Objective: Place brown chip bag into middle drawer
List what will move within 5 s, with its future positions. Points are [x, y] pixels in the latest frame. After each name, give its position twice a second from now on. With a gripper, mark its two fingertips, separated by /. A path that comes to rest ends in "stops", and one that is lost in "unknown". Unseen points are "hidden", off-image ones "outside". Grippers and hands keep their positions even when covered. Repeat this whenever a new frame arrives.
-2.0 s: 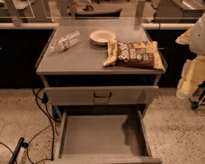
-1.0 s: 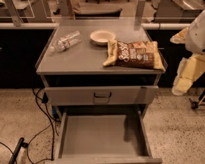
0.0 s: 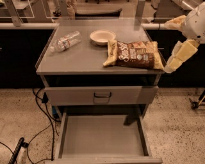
robot gripper: [167, 71]/[164, 26] [157, 67]/[155, 25] [146, 62]/[146, 23] [143, 66]/[143, 31] [140, 70]/[140, 39] [138, 73]/[138, 45] [135, 74]/[136, 49] [133, 70]/[135, 51] [132, 66]/[134, 52] [131, 63]/[134, 54] [134, 62]/[137, 53]

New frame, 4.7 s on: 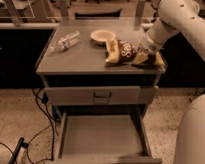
brown chip bag: [134, 53] [136, 54] [143, 56] [154, 58] [150, 69] [139, 84] [128, 99] [122, 117] [120, 123] [119, 124] [115, 127]
robot gripper: [131, 63]/[134, 54] [136, 62]/[138, 52] [145, 61]/[147, 50] [156, 62]/[158, 49] [154, 72]/[155, 59] [145, 87]/[146, 74] [136, 102]/[136, 89] [128, 120]/[129, 108] [124, 126]/[125, 115] [122, 127]/[123, 116] [117, 130]/[118, 121]

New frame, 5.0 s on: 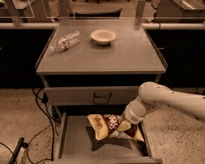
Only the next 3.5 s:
brown chip bag: [115, 127] [113, 129] [111, 130] [108, 131] [107, 132] stops
robot gripper: [117, 130]/[118, 121] [115, 132]/[117, 123] [113, 133]/[115, 124] [110, 134]/[113, 126] [108, 135]/[111, 127] [108, 135]/[111, 127] [108, 136]/[111, 126] [108, 138]/[111, 125]

